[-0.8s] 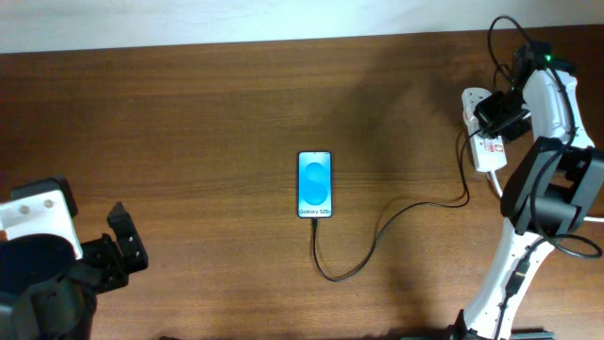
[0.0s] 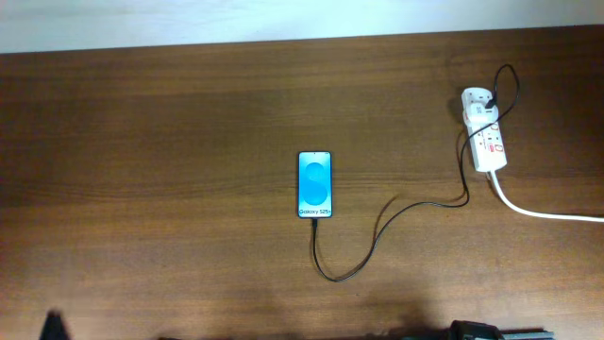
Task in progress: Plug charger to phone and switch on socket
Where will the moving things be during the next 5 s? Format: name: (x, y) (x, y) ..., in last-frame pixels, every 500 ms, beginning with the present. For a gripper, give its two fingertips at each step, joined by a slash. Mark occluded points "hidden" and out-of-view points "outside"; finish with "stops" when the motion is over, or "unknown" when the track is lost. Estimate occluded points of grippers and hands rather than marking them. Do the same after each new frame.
robot's left gripper: outside/(61, 303) outside outside outside stops
robot's right gripper: outside outside outside outside outside outside (499, 208)/(549, 215) (461, 186)/(503, 193) (448, 196)/(483, 209) (441, 199)/(486, 205) (439, 201)/(488, 204)

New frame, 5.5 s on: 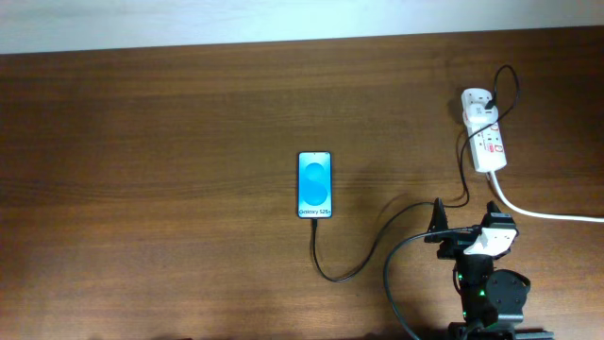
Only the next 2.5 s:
robot's left gripper: outside (130, 219)/(180, 208) (141, 222)/(192, 216) (153, 219)/(204, 217) stops

